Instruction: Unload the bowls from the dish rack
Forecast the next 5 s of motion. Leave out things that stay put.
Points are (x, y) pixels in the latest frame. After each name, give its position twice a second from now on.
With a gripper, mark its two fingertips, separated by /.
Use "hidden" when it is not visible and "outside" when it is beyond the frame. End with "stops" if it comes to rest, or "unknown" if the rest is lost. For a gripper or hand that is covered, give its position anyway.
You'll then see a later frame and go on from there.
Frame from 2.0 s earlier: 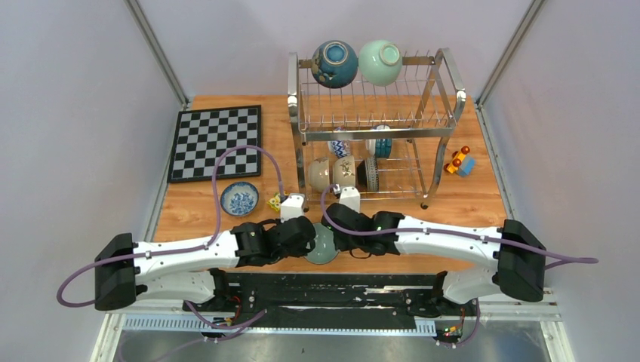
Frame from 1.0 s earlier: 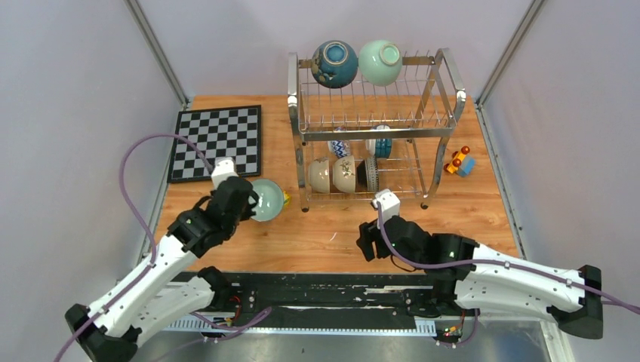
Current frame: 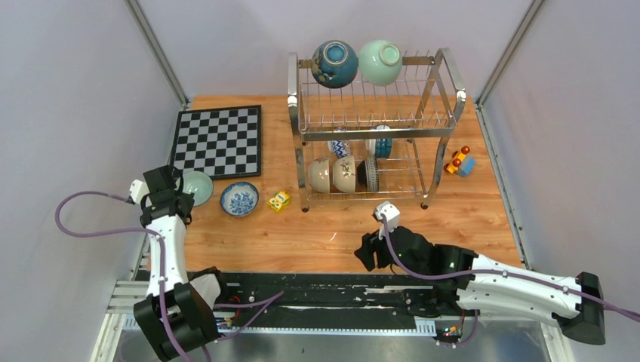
robot's left gripper: (187, 205)/(187, 205) (195, 220)/(195, 219) (193, 215)/(193, 214) (193, 216)/(194, 210) (184, 209)/(189, 182) (211, 168)/(232, 149) (229, 177)/(259, 173) (256, 198)/(285, 202) (253, 210)/(281, 211) stops
robot's right gripper: (355, 252)/(369, 242) (360, 250)/(374, 241) (360, 250)/(375, 241) (362, 250)/(376, 242) (360, 249)/(385, 237) (366, 229)/(393, 217) (371, 222)/(400, 215) (385, 208)/(411, 207) (373, 200)/(396, 198) (375, 175)/(389, 177) (370, 176)/(382, 177)

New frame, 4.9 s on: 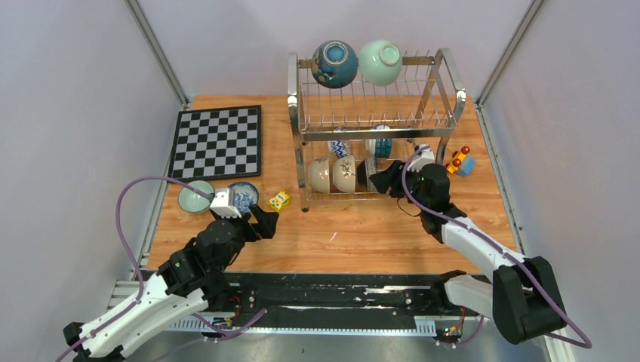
robot's right gripper: (371, 176)/(383, 177) (369, 177)/(379, 177) (366, 177)/(371, 177) (365, 175)/(368, 174) (366, 175)/(369, 175) (368, 176)/(371, 175) (365, 172)/(367, 172) stops

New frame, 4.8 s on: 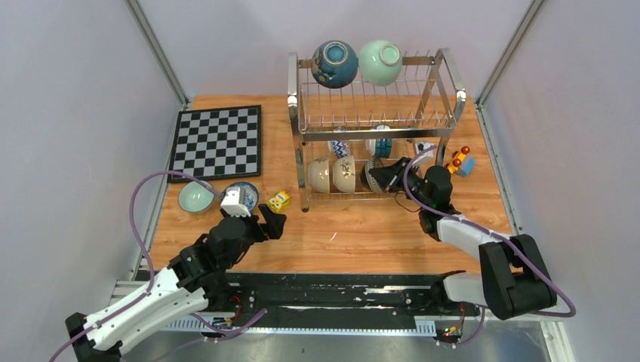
dark patterned bowl with beige interior: (373, 177) (371, 175) (369, 174) (367, 171) (368, 179) (369, 195) (352, 227) (340, 229) (335, 235) (334, 244) (333, 250)
robot's left gripper: (259, 216)/(285, 215) (259, 216)/(285, 215) (259, 216)/(285, 214) (253, 218)/(279, 214) (244, 218)/(270, 210) (234, 213)/(260, 204) (230, 214)/(256, 205) (232, 213)/(254, 207) (247, 214)/(271, 217) (280, 223)/(303, 232) (292, 228)/(317, 241)
robot's right gripper: (370, 169)/(371, 170) (370, 169)/(371, 169) (370, 165)/(370, 165) (372, 160)/(372, 160) (374, 165)/(374, 165) (374, 191)/(374, 191) (347, 229)/(348, 229) (321, 243)/(321, 242) (330, 256)/(330, 255) (333, 266)/(332, 265) (332, 274)/(332, 272)

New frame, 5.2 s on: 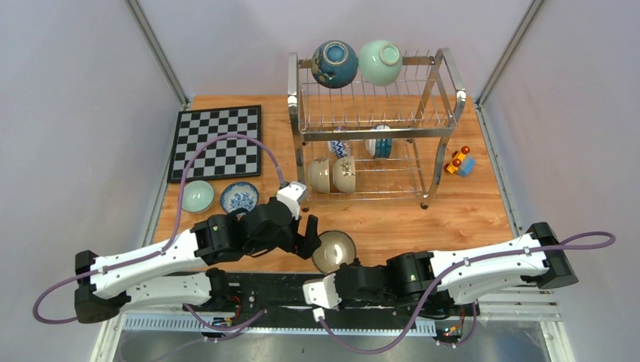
dark patterned bowl with beige interior: (333, 252) (332, 252) (330, 252) (323, 247) (316, 242) (310, 238) (311, 238) (312, 238) (314, 239) (332, 242) (391, 225)
robot's left gripper: (295, 228)/(321, 242) (303, 234)/(324, 246) (311, 240)/(319, 245) (315, 242)/(315, 243) (304, 231)/(304, 231) (295, 231)/(296, 231) (295, 234)/(295, 234) (296, 234)/(296, 234) (296, 235)/(297, 235) (282, 231)/(311, 231) (268, 228)/(297, 228)
robot's right gripper: (333, 275)/(333, 274) (331, 276)/(331, 275) (329, 276)/(329, 275) (325, 278)/(324, 274) (322, 261)/(333, 242) (358, 213)/(374, 211) (335, 221)/(350, 219) (328, 228)/(339, 225) (329, 233)/(331, 232) (348, 234)/(348, 234) (412, 227)/(412, 227)

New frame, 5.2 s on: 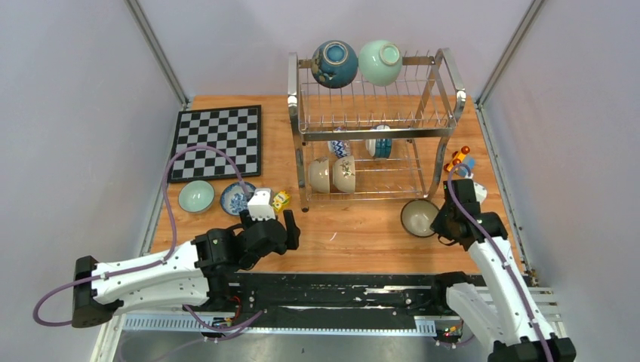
dark patterned bowl with beige interior: (420, 217) (447, 220) (462, 205) (470, 197) (476, 194) stops
robot's left gripper: (270, 229)/(299, 229) (272, 227)/(300, 228) (271, 228)/(299, 228) (271, 230)/(299, 231) (272, 230)/(299, 230) (269, 230)/(296, 230) (258, 221)/(287, 220) (245, 217)/(274, 215) (248, 216)/(279, 215) stops
robot's right gripper: (437, 228)/(437, 228) (462, 237)/(462, 237) (474, 224)/(475, 224) (491, 211)/(491, 211) (485, 207)/(487, 209) (479, 201)/(490, 215) (479, 158)/(495, 175) (445, 193)/(460, 202) (379, 214)/(394, 211) (352, 190)/(368, 187) (351, 172)/(359, 173)

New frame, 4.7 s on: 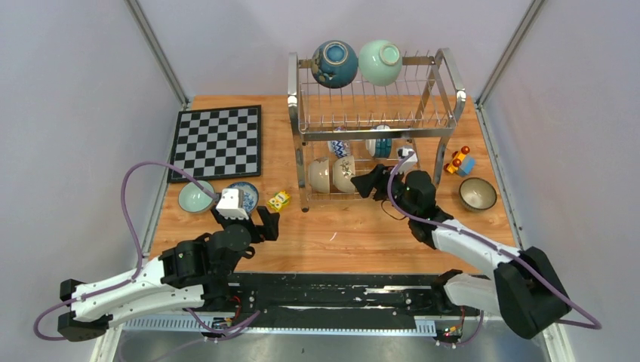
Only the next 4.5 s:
beige floral bowl: (344, 174) (344, 174) (344, 174) (344, 174) (343, 174) (343, 173) (344, 171) (345, 168) (350, 178) (360, 210)
robot's right gripper: (352, 178)/(365, 177) (349, 174)/(356, 175) (343, 179)/(347, 180) (343, 178)/(344, 178) (344, 173)/(344, 173) (343, 172)/(343, 172) (343, 170)/(343, 170) (345, 165)/(345, 165) (350, 175)/(350, 175) (359, 211)/(360, 210)

